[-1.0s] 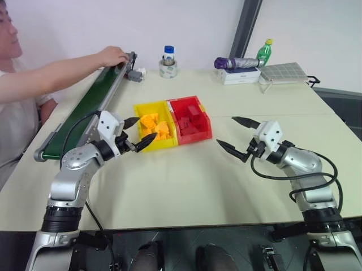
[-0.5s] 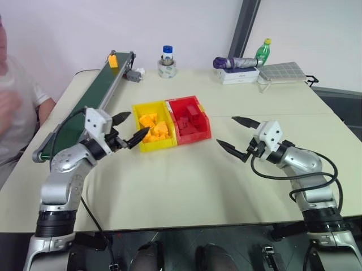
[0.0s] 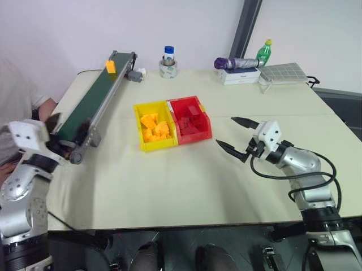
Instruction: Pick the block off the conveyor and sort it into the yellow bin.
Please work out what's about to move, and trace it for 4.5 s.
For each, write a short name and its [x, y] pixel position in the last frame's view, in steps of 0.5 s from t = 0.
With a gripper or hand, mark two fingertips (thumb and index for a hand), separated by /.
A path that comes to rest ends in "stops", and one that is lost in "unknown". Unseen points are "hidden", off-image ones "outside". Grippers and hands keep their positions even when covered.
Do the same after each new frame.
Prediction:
yellow-orange block: [111, 67] [106, 73] [100, 80] [94, 87] [89, 95] [81, 98] [73, 99] [76, 92] [148, 107] [144, 124]
left gripper: [61, 113]/[89, 121] [58, 108]/[86, 112] [56, 103]/[83, 104] [59, 100]/[84, 99] [70, 98]/[94, 99] [68, 98]/[89, 98] [64, 99]/[83, 98] [66, 93]/[87, 90] [140, 105]/[158, 107] [132, 95]/[152, 99]
right gripper: [231, 118]/[215, 140] [228, 114]/[213, 136] [226, 109]/[211, 133] [224, 106]/[209, 130] [221, 111]/[207, 135] [223, 111]/[208, 135] [225, 111]/[210, 135] [226, 111]/[211, 135] [228, 113]/[213, 137] [229, 116]/[213, 138]
human hand: [16, 164]/[14, 172] [16, 163]/[15, 170] [17, 161]/[16, 168] [16, 158]/[16, 164] [16, 159]/[17, 165] [17, 159]/[17, 164] [17, 158]/[18, 163] [17, 158]/[18, 162] [16, 159]/[17, 164] [13, 161]/[14, 165]

